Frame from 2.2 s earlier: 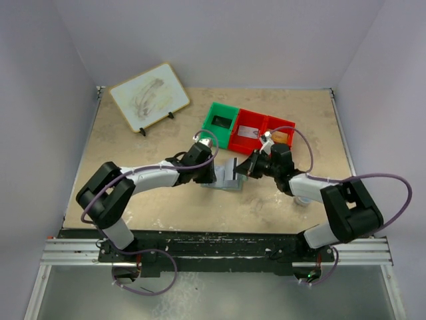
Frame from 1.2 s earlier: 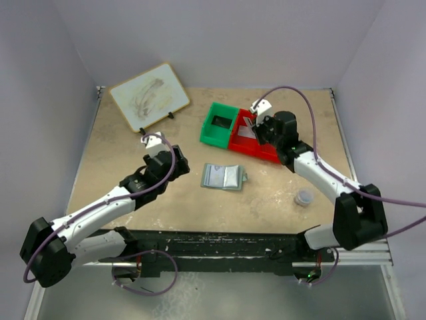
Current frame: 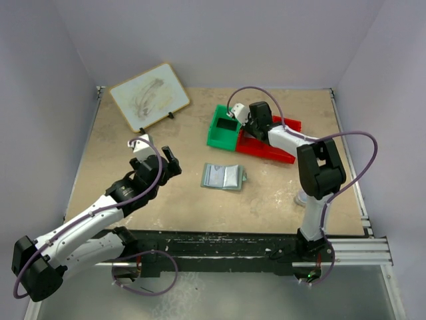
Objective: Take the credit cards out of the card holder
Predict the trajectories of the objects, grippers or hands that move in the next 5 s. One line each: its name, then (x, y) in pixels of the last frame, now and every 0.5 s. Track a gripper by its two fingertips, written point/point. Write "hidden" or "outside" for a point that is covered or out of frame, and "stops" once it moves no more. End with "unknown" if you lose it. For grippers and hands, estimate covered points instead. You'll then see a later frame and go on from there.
robot's right gripper: (257, 128)/(257, 128) (253, 126)/(253, 126) (253, 134)/(253, 132) (252, 133)/(254, 130) (251, 136)/(251, 136) (253, 138)/(253, 138) (249, 138)/(249, 138) (248, 133)/(248, 133) (253, 132)/(253, 132) (253, 131)/(253, 131) (258, 112)/(264, 112)

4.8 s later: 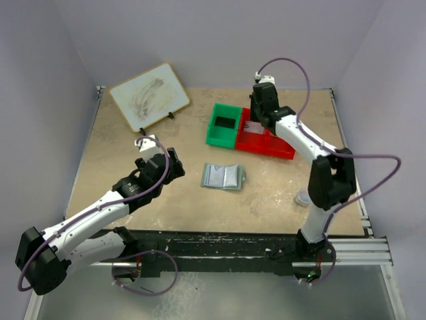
robot's left gripper: (160, 169)/(180, 163) (160, 169)/(180, 162) (155, 169)/(176, 160) (154, 169)/(174, 160) (154, 169)/(174, 161) (171, 170)/(191, 164) (202, 178)/(214, 176) (207, 182)/(214, 181) (213, 183)/(215, 182) (216, 182)/(221, 181) (223, 183)/(230, 183)
robot's right gripper: (255, 113)/(257, 113) (248, 130)/(264, 133) (209, 160)/(225, 161) (209, 169)/(224, 169) (210, 171)/(222, 171) (210, 171)/(221, 173) (210, 171)/(220, 173) (210, 172)/(219, 174) (209, 172)/(223, 175) (220, 160)/(236, 165) (226, 154)/(243, 160)

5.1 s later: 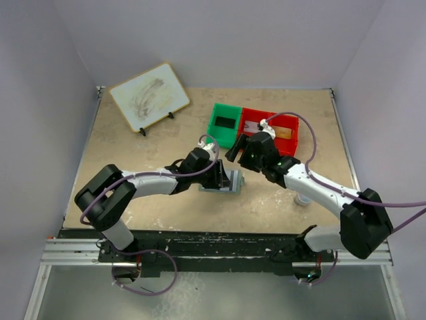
robot's left gripper: (224, 185)/(231, 185) (215, 177)/(224, 177) (201, 175)/(211, 174) (204, 177)/(211, 176) (209, 178)/(214, 178) (210, 177)/(214, 177) (209, 180)/(213, 179) (208, 180)/(212, 180) (207, 180)/(211, 179) (207, 180)/(210, 180) (207, 181)/(208, 181)
robot's right gripper: (227, 155)/(243, 161) (223, 160)/(235, 164) (219, 172)/(226, 175) (216, 174)/(222, 177) (218, 179)/(222, 181) stops

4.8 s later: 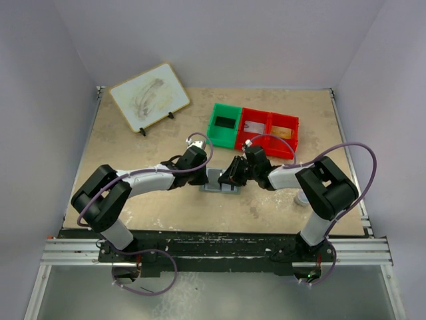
grey-green card holder: (221, 181) (222, 181) (224, 181) (226, 180) (227, 180) (227, 180) stops
black card: (214, 179) (214, 179) (217, 179) (220, 179) (221, 179) (221, 179) (222, 179) (224, 179) (226, 179) stops
robot's left gripper: (207, 181)/(208, 181) (207, 181)/(208, 181) (208, 181)/(209, 181) (207, 183)/(207, 183) (215, 176)/(219, 176) (216, 179)/(219, 179) (216, 179)/(218, 179) (217, 179)/(218, 179) (217, 180)/(218, 180) (217, 180)/(220, 180) (223, 181)/(227, 181)
robot's right gripper: (219, 179)/(221, 180) (221, 179)/(221, 179) (224, 179)/(224, 179) (228, 179)/(228, 179) (229, 179)/(229, 179) (229, 179)/(229, 179) (229, 179)/(229, 179) (231, 179)/(231, 179) (234, 180)/(234, 180) stops

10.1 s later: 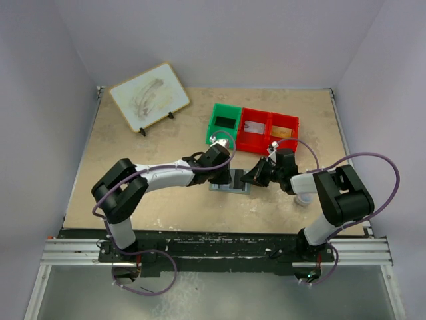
black card: (236, 179) (237, 179) (236, 179) (238, 178) (242, 175) (242, 173) (240, 172) (236, 156) (233, 135) (232, 123) hidden
robot's left gripper: (225, 180)/(231, 181) (228, 182)/(231, 182) (228, 182)/(230, 183) (228, 182)/(230, 182) (219, 179)/(221, 179) (210, 176)/(214, 176) (187, 166)/(203, 165) (143, 156)/(162, 151) (130, 158)/(150, 153) (124, 157)/(145, 152) (123, 158)/(144, 153)
robot's right gripper: (242, 178)/(242, 178) (242, 178)/(242, 178) (240, 175)/(241, 176) (238, 176)/(238, 176) (244, 172)/(244, 172) (245, 167)/(245, 167) (238, 174)/(238, 174) (241, 153)/(241, 153) (235, 135)/(235, 135) (228, 109)/(228, 109) (223, 115)/(223, 115)

